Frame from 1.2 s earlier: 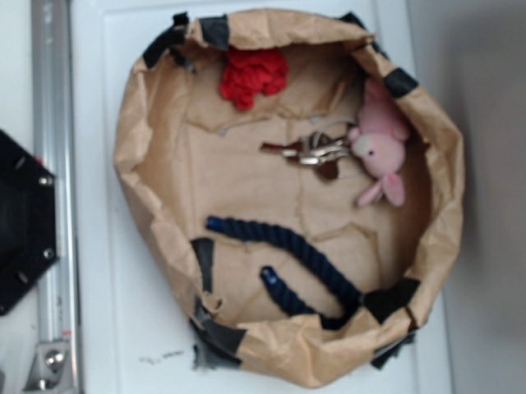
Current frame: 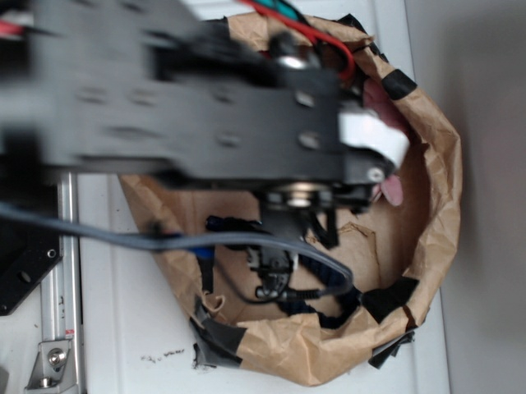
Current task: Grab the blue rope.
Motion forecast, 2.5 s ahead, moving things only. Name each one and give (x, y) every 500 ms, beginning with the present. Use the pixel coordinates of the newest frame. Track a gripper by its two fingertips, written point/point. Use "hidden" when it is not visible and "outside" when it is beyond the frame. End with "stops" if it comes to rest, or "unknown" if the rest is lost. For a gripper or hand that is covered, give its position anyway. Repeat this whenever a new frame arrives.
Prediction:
bunch of metal keys: (314, 152) (320, 150) (326, 149) (333, 147) (329, 146) (322, 146)
black robot gripper: (302, 111)/(294, 204) (316, 128)/(307, 216) (329, 144)/(319, 229) (341, 160)/(330, 240) (321, 167)/(309, 244) (299, 171)/(288, 248)

